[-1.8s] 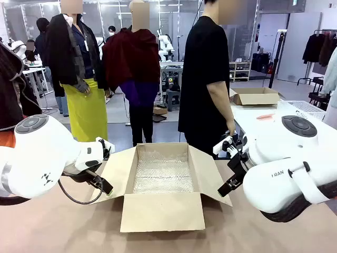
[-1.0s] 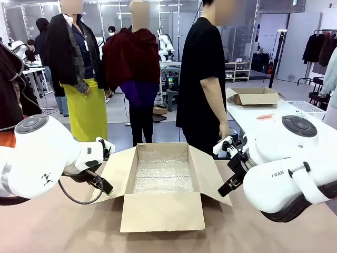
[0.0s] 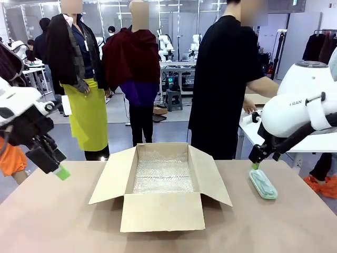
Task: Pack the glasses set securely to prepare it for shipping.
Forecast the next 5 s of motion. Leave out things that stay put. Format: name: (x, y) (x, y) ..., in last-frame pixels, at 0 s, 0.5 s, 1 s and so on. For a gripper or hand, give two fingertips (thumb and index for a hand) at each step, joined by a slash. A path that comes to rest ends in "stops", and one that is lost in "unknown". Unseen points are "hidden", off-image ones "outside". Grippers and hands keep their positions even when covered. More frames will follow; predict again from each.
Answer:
green glasses case: (263, 184) (263, 184) (263, 184) (263, 184) (264, 184) (264, 183) (261, 180) (240, 164) (219, 149) (191, 150) (174, 158)
pink glasses case: hidden hidden hidden (252, 95) (245, 90) (240, 92) (235, 95) (235, 99) (234, 103) (237, 110) (240, 138)
hand on the left: outside outside outside (271, 92)/(271, 97) (257, 92)/(255, 97) (250, 90)/(249, 96) (244, 88)/(244, 95) outside outside outside (242, 132)/(239, 147)
hand on the right: (255, 108)/(250, 113) outside outside outside (244, 87)/(247, 91) outside outside outside (242, 102)/(246, 107) (243, 110)/(242, 116) outside
robot's left gripper: (67, 178)/(65, 161) (67, 168)/(65, 153) stops
robot's right gripper: (274, 161)/(255, 168) (276, 162)/(255, 166) (276, 170)/(254, 172) (276, 178)/(255, 179) (274, 185)/(253, 185) (268, 188)/(257, 188) (271, 182)/(257, 181) (268, 149)/(254, 151) (232, 140)/(228, 148) (190, 149)/(189, 159) (174, 156)/(175, 165)

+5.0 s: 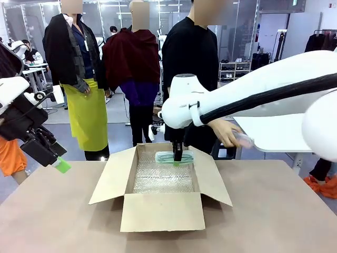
green glasses case: (174, 158) (166, 162) (166, 165) (166, 168) stops
pink glasses case: (240, 138) (258, 172) (259, 174) (260, 177) stops
bubble wrap sheet: hidden hidden hidden hidden hidden hidden hidden hidden hidden (247, 104) (247, 115)
hand on the left: (242, 132)/(239, 147) (260, 161)/(254, 178) (237, 156)/(233, 167) (215, 151)/(211, 157) outside outside outside outside (254, 90)/(253, 97) (258, 93)/(255, 101) (267, 109)/(265, 116)
hand on the right: outside outside outside (232, 95)/(235, 100) (245, 109)/(245, 116) (260, 127)/(257, 136) (270, 138)/(265, 146) (260, 115)/(258, 119) (245, 79)/(249, 78) (246, 77)/(250, 72) outside
robot's right gripper: (174, 156)/(175, 165) (166, 159)/(166, 169) (169, 155)/(167, 167) (169, 155)/(168, 168) (169, 155)/(168, 168) (169, 155)/(168, 167) (190, 139)/(183, 150) (220, 144)/(207, 154) (256, 163)/(237, 167) (274, 174)/(251, 173) (271, 180)/(250, 178)

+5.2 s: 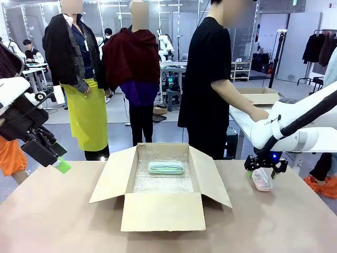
pink glasses case: (260, 178) (260, 178) (260, 178) (261, 174) (263, 164) (265, 149) (246, 138) (206, 128) (176, 132) (160, 147) (160, 162)
bubble wrap sheet: (247, 119) (250, 121) (248, 121) (248, 121) (248, 121) (248, 120) (250, 114) (255, 103) (260, 100) (261, 87) (268, 74)
hand on the left: (270, 115)/(269, 122) (271, 117)/(269, 124) (270, 115)/(267, 122) (265, 119)/(262, 126) (261, 124)/(258, 131) (262, 125)/(258, 131) (268, 111)/(264, 117) (275, 86)/(272, 92) (274, 78)/(273, 81) (278, 55)/(281, 57) (276, 48)/(278, 53)
hand on the right: outside outside outside outside outside outside outside (242, 94)/(246, 95) (242, 93)/(244, 97) outside (240, 59)/(245, 61)
robot's right gripper: (272, 178)/(251, 176) (269, 177)/(248, 175) (264, 180)/(252, 179) (265, 179)/(251, 178) (268, 162)/(254, 163) (268, 149)/(254, 151) (253, 126)/(240, 132) (207, 124)/(199, 132) (171, 130)/(167, 138) (156, 148)/(154, 156) (159, 161)/(158, 169)

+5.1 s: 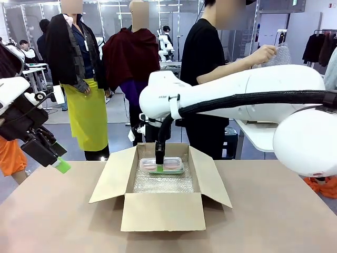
pink glasses case: (161, 164) (163, 178) (162, 187) stops
bubble wrap sheet: (269, 71) (256, 72) (252, 79) hidden hidden hidden hidden hidden hidden (259, 109) (259, 109)
hand on the left: (275, 48)/(276, 53) (261, 45)/(262, 49) (269, 53)/(271, 58) outside outside outside outside outside outside (228, 128)/(220, 133) (222, 138)/(212, 140)
hand on the right: (240, 59)/(245, 61) (234, 84)/(237, 86) outside outside outside outside outside outside outside outside outside
robot's left gripper: (67, 170)/(65, 153) (67, 170)/(65, 153) (67, 170)/(65, 153) (67, 170)/(65, 153) (67, 170)/(65, 153) (67, 170)/(65, 153) (71, 160)/(65, 151) (86, 150)/(75, 151) (90, 146)/(84, 156) (89, 146)/(84, 161) (91, 145)/(86, 160)
robot's right gripper: (160, 165)/(159, 172) (161, 178)/(160, 186) (160, 180)/(159, 191) (162, 177)/(160, 188) (161, 178)/(159, 190) (161, 178)/(159, 190) (167, 160)/(163, 171) (201, 138)/(189, 147) (251, 153)/(232, 156) (281, 162)/(257, 159) (283, 164)/(259, 159)

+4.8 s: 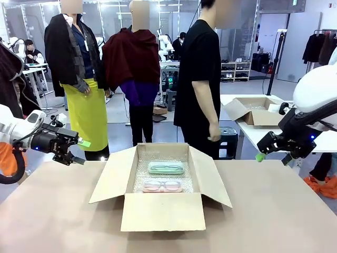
green glasses case: (166, 168) (166, 168) (166, 168) (166, 168) (166, 168) (166, 168) (166, 168) (165, 168) (152, 168) (129, 168) (108, 169)
pink glasses case: (162, 187) (162, 187) (162, 187) (162, 187) (162, 187) (162, 187) (162, 187) (160, 186) (147, 186) (122, 187) (98, 188)
open cardboard box: (163, 182) (163, 182) (163, 182) (163, 182) (163, 182) (163, 182) (162, 181) (160, 181) (147, 181) (120, 181) (96, 183)
hand on the left: (219, 138)/(209, 139) (226, 138)/(217, 140) (230, 140)/(221, 143) stops
robot's left gripper: (89, 146)/(85, 161) (90, 148)/(85, 163) (88, 159)/(87, 175) (95, 163)/(96, 179) (107, 170)/(108, 175) (107, 170)/(107, 170) (106, 169)/(106, 169) (106, 169)/(106, 170) (91, 169)/(91, 170) (62, 170)/(62, 170) (33, 171)/(34, 171)

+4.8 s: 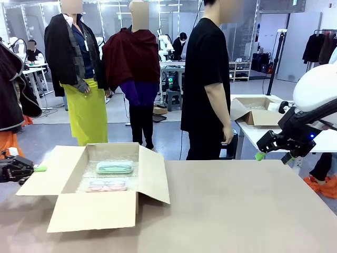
green glasses case: (115, 168) (99, 172) (93, 172) stops
pink glasses case: (106, 187) (85, 191) (78, 191) stops
open cardboard box: (104, 181) (84, 187) (77, 188) stops
open cardboard box: (262, 112) (262, 112) (262, 112) (259, 113) (254, 113) (245, 112) (198, 140) (168, 165) (166, 176) (165, 185) (165, 185)
bubble wrap sheet: (259, 109) (259, 109) (259, 109) (255, 110) (250, 111) hidden (169, 155) (168, 161) (166, 170) (164, 177) (164, 177)
hand on the left: (231, 140)/(222, 143) (229, 140)/(219, 143) (232, 129)/(224, 133) (231, 118)/(225, 123) (227, 109)/(224, 114) (209, 106)/(207, 113) (161, 113)/(155, 115) (131, 122)/(121, 123) (124, 131)/(112, 134) (130, 136)/(117, 141) (169, 133)/(166, 136)
hand on the right: outside outside (258, 90)/(264, 92) (254, 93)/(261, 96) (248, 98)/(256, 102) (244, 99)/(251, 102) (214, 124)/(219, 125) (195, 141)/(200, 143) (197, 142)/(200, 147) (201, 145)/(203, 151) (215, 150)/(217, 153)
robot's left gripper: (44, 170)/(44, 171) (21, 171)/(21, 172) (15, 171)/(15, 172) (15, 172)/(15, 172) (13, 167)/(16, 177) (12, 165)/(15, 177) (4, 157)/(9, 176) outside outside (3, 135)/outside (16, 151)/(13, 142)

